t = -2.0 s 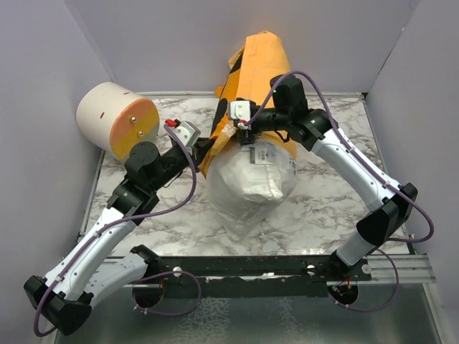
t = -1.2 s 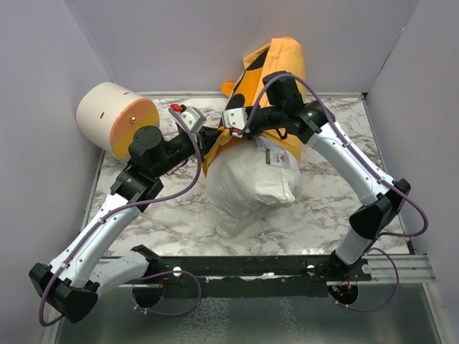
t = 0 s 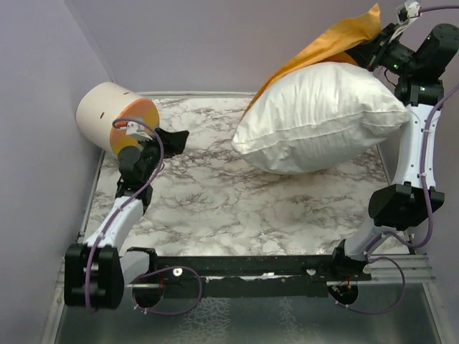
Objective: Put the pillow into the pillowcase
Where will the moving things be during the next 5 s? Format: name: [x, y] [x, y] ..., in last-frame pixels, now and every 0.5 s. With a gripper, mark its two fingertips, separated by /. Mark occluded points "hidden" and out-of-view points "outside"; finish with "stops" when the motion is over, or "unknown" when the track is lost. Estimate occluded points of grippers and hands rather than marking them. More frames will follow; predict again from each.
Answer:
white pillow: [317, 115] [306, 111] [306, 109] [306, 109] [306, 109] [307, 109] [304, 104] [297, 74] [326, 86] [325, 85] [247, 88]
orange pillowcase: [319, 72] [319, 68] [320, 66] [321, 66] [321, 66] [320, 66] [313, 72] [290, 103] [308, 139] [298, 116] [262, 112]
robot's left gripper: [174, 132]/[188, 130] [224, 142]/[234, 147] [243, 143]/[252, 143] [248, 139]/[253, 137] [246, 146]/[250, 142] [260, 133]/[262, 129] [249, 124]/[249, 124] [200, 19]/[200, 19] [258, 40]/[258, 40] [248, 21]/[248, 21] [254, 9]/[254, 9]
robot's right gripper: [343, 46]/[344, 46] [340, 45]/[341, 44] [340, 42]/[341, 41] [340, 42]/[341, 41] [340, 42]/[341, 41] [340, 42]/[340, 41] [340, 41]/[341, 40] [340, 38]/[340, 37] [374, 31]/[375, 30] [370, 26]/[371, 25] [347, 30]/[347, 29]

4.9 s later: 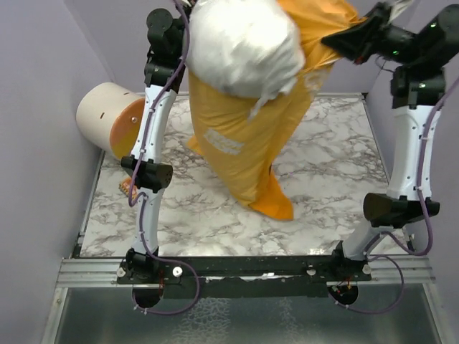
white pillow: [247, 86] [247, 97] [281, 100] [301, 107] [317, 111] [312, 123] [301, 118] [274, 97] [269, 100] [263, 107] [257, 115]
orange pillowcase: [258, 111] [280, 115] [274, 136] [290, 143] [293, 147] [281, 114] [267, 108] [294, 92] [298, 93] [270, 107] [242, 121]
robot's left gripper: [229, 2]/[229, 2] [221, 11]/[221, 11] [250, 17]/[250, 17] [273, 15]/[273, 15] [288, 33]/[288, 33] [307, 45]/[307, 45] [293, 44]/[293, 44] [251, 33]/[251, 33] [259, 15]/[259, 15] [244, 19]/[244, 19] outside
robot's right gripper: [323, 37]/[324, 36] [285, 51]/[286, 49] [268, 57]/[269, 56] [281, 52]/[282, 51] [313, 50]/[314, 50] [343, 40]/[343, 39] [350, 38]/[350, 37] [334, 38]/[335, 37] [331, 41]/[332, 39] [332, 59]/[332, 58] [324, 76]/[324, 75]

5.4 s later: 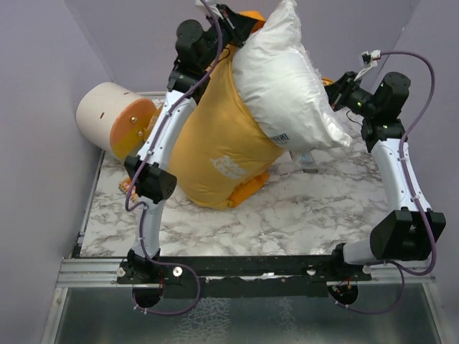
white pillow: [252, 120] [261, 140] [273, 159] [269, 159] [259, 154] [245, 148] [244, 147] [242, 143] stops
orange pillowcase: [219, 133] [227, 145] [247, 156] [244, 156] [238, 153] [226, 147] [226, 146] [226, 144] [228, 142] stops
robot's left gripper: [255, 14]/[255, 14] [288, 54]/[288, 54] [317, 97]/[317, 97] [311, 82]/[317, 84] [294, 99]/[307, 107] [265, 166]/[278, 170] [271, 178]/[285, 177] [273, 175]/[288, 175] [275, 179]/[290, 181] [287, 176]/[298, 179] [278, 176]/[292, 180]
robot's right gripper: [310, 90]/[311, 90] [317, 121]/[325, 116] [356, 102]/[382, 80] [333, 166]/[347, 143] [318, 152]/[322, 145] [294, 139]/[297, 136] [322, 150]/[334, 125] [312, 168]/[317, 142] [305, 161]/[306, 159] [310, 169]/[311, 167] [308, 172]/[309, 171]

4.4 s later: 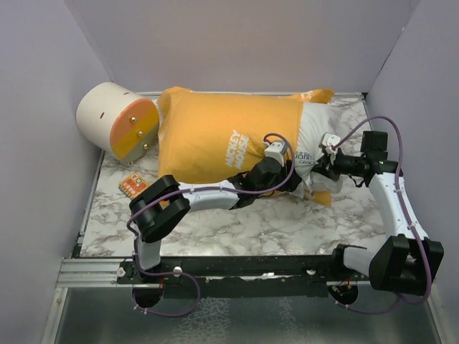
white pillow: [244, 142] [244, 142] [244, 142] [244, 141] [243, 142] [243, 144] [256, 146] [250, 150] [239, 152] stops
orange pillowcase: [231, 140] [230, 140] [229, 140] [230, 140] [230, 143] [231, 149] [245, 153] [236, 156] [222, 158] stops
robot's left gripper: [288, 175]/[299, 177] [278, 178]/[294, 182] [281, 174]/[283, 175] [283, 173]/[285, 173] [294, 176]/[295, 176] [298, 171]/[298, 171] [339, 148]/[339, 148] [305, 177]/[308, 179] [264, 169]/[276, 174] [251, 156]/[267, 161] [175, 138]/[199, 137]
robot's right gripper: [309, 168]/[310, 166] [308, 172]/[309, 171] [308, 172]/[309, 171] [308, 172]/[308, 170] [301, 163]/[302, 161] [290, 159]/[290, 159] [319, 145]/[320, 145] [295, 165]/[296, 165] [308, 154]/[312, 144] [311, 157]/[317, 133] [297, 145]/[298, 141]

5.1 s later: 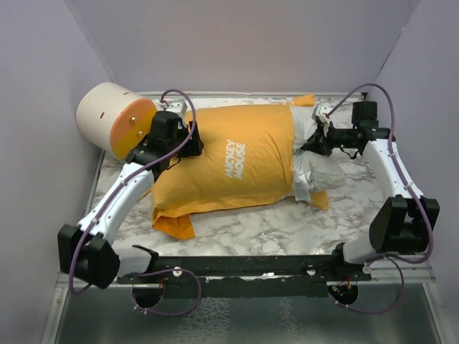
white pillow: [242, 156] [267, 148] [267, 145] [262, 143] [259, 142] [258, 141] [258, 140] [258, 140] [258, 141] [257, 137] [261, 135]
orange pillowcase: [224, 161] [246, 140] [250, 133] [244, 132] stops
robot's left gripper: [187, 145]/[203, 145] [250, 98]/[261, 99] [213, 137]/[231, 140] [246, 196]/[258, 198] [264, 210]/[279, 211] [271, 219]/[283, 220] [270, 210]/[284, 212] [281, 207]/[292, 211] [282, 211]/[282, 211] [278, 214]/[278, 214] [282, 216]/[282, 216]
robot's right gripper: [302, 147]/[303, 145] [311, 167]/[312, 159] [311, 155]/[315, 131] [290, 182]/[286, 157] [277, 201]/[274, 188] [281, 186]/[281, 178] [282, 183]/[283, 176] [285, 180]/[286, 173] [290, 184]/[290, 175] [288, 184]/[288, 182] [279, 170]/[280, 168]

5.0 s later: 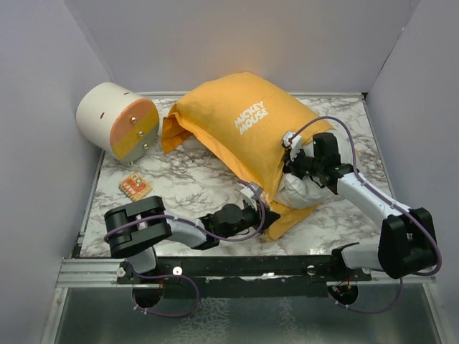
white pillow: [261, 135] [256, 136] [254, 139] [252, 140] [245, 144] [240, 148] stops
orange pillowcase: [246, 132] [243, 133] [240, 134] [239, 135] [231, 140] [225, 144] stops
robot's left gripper: [281, 216]/[281, 216] [284, 217]/[284, 217] [284, 219]/[284, 219] [294, 216]/[294, 216] [290, 227]/[290, 227] [279, 222]/[285, 230] [284, 144]/[302, 155] [294, 128]/[308, 142] [291, 132]/[295, 138] [286, 125]/[294, 134] [284, 121]/[294, 131]
robot's right gripper: [280, 170]/[280, 168] [280, 176]/[280, 167] [302, 174]/[305, 160] [280, 173]/[281, 172] [279, 170]/[281, 163] [313, 166]/[317, 150] [315, 158]/[321, 149] [315, 154]/[320, 149] [315, 154]/[321, 150] [314, 154]/[319, 151] [307, 156]/[309, 155]

